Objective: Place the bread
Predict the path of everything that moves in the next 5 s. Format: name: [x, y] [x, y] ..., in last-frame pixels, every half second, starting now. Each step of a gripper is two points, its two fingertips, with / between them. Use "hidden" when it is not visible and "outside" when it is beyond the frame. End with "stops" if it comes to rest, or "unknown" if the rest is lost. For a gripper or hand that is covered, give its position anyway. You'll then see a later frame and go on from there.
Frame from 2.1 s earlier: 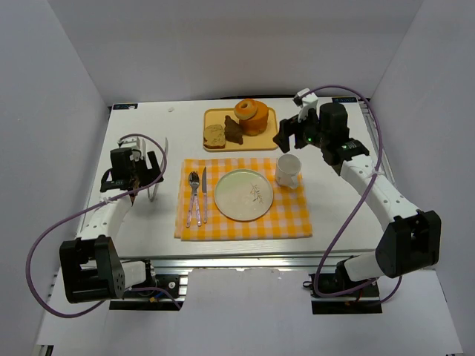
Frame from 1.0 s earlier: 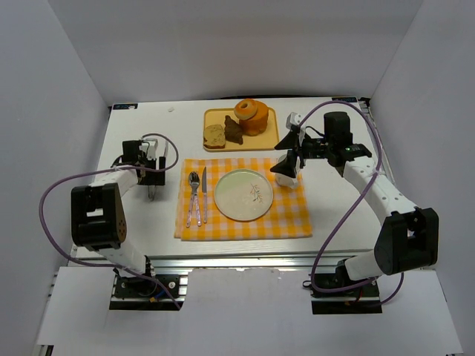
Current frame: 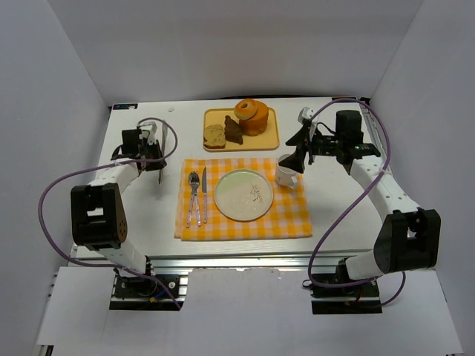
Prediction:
metal tongs: [160, 151] [183, 142] [206, 134] [211, 135] [213, 137] [214, 138] [214, 140] [214, 145] [224, 177] [227, 186] [221, 166]
brown croissant: [233, 131] [233, 131] [233, 131] [233, 131] [233, 130] [234, 130] [234, 129] [234, 136] [249, 172] [255, 192] [255, 193]
robot's left gripper: [164, 164]/[166, 163] [197, 137]/[203, 136] [201, 141]/[209, 139] [207, 145]/[215, 144] [209, 143]/[217, 142] [210, 145]/[218, 143] [214, 145]/[216, 145] [207, 151]/[209, 151] [219, 199]/[221, 199] [218, 200]/[226, 200] [215, 182]/[224, 182]

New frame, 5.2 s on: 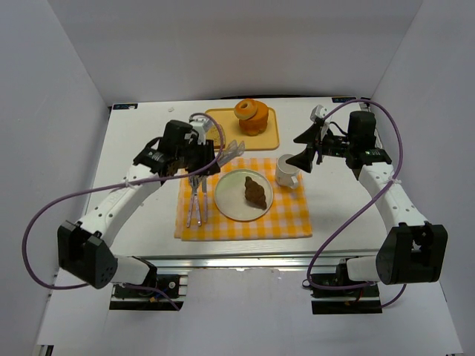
metal tongs: [219, 159] [222, 139] [226, 129] [228, 131] [231, 136] [230, 141] [229, 147] [229, 149] [229, 148] [226, 162] [222, 176]
robot's left gripper: [212, 168]/[219, 169] [206, 143]/[213, 145] [208, 144]/[217, 147] [213, 146]/[222, 150] [211, 147]/[220, 151] [214, 149]/[223, 153] [212, 157]/[220, 161] [214, 160]/[217, 162] [216, 157]/[219, 158] [217, 151]/[221, 152] [213, 172]/[217, 173]

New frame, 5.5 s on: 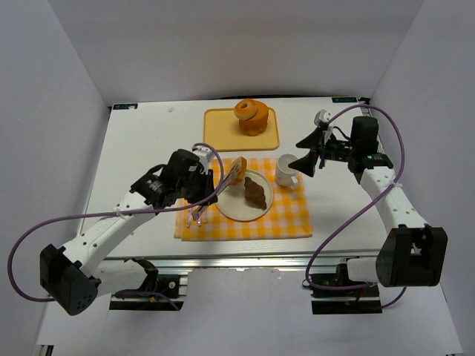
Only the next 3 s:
metal tongs: [219, 189] [218, 187] [217, 181] [209, 176] [180, 174] [154, 172] [152, 172]
robot's left gripper: [213, 198]/[217, 199] [212, 203]/[219, 204] [210, 200]/[218, 202] [210, 184]/[213, 185] [159, 183]/[162, 183] [146, 183]/[163, 180] [143, 170]/[163, 165]
robot's right gripper: [288, 164]/[295, 145] [288, 164]/[295, 145] [288, 164]/[295, 146] [288, 164]/[295, 146] [288, 165]/[295, 146] [289, 164]/[297, 144] [298, 149]/[317, 140]

